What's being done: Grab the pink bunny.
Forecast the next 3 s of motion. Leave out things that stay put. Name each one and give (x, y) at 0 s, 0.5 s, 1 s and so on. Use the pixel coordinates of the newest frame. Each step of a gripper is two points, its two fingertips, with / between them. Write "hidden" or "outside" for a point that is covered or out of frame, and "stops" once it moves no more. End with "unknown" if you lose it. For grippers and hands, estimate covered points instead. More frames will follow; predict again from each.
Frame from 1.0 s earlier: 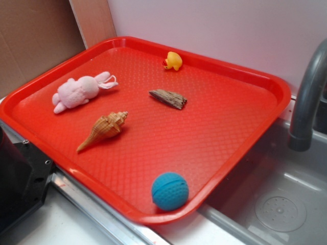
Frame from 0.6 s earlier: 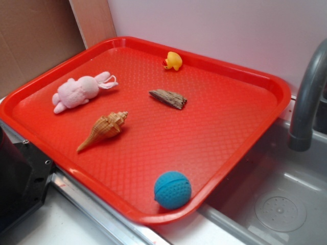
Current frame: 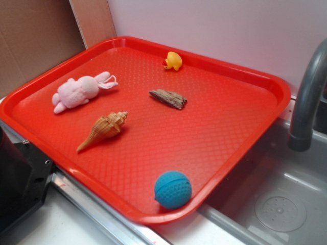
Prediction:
pink plush bunny: (82, 91) (82, 91) (82, 91) (77, 91) (71, 78) hidden hidden
robot's right gripper: outside (18, 22)/(32, 34) (54, 69)/(67, 85) (72, 98)/(88, 113) (65, 90)/(76, 100) (51, 28)/(68, 35) outside

